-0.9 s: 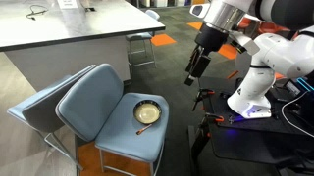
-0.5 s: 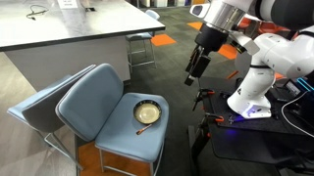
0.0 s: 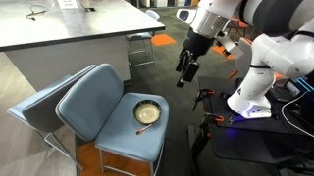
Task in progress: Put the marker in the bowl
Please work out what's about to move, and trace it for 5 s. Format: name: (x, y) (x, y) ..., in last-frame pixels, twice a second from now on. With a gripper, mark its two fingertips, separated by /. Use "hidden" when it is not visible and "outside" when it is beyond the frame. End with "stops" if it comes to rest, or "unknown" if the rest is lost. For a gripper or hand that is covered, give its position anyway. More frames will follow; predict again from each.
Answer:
gripper: (177, 71)/(179, 86) (145, 87)/(149, 102) (129, 106)/(137, 119) (128, 117)/(137, 128) (132, 120)/(141, 130) (134, 122)/(143, 132) (133, 122)/(141, 131) (129, 123)/(137, 132) (136, 130)/(144, 138) stops

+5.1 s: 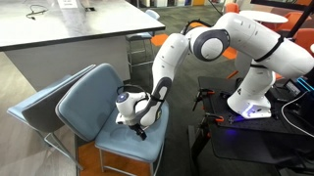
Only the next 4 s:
orange marker: (144, 129) (144, 129) (144, 129) (144, 129) (144, 134) (143, 132) (144, 122) (145, 116) (146, 112)
gripper: (136, 130)/(144, 138) (136, 130)/(144, 139) (136, 130)/(144, 138) (138, 131)/(142, 136) (139, 132)/(140, 134) (136, 141)/(139, 143) (137, 126)/(139, 129) (143, 114)/(144, 116) (142, 113)/(147, 120)

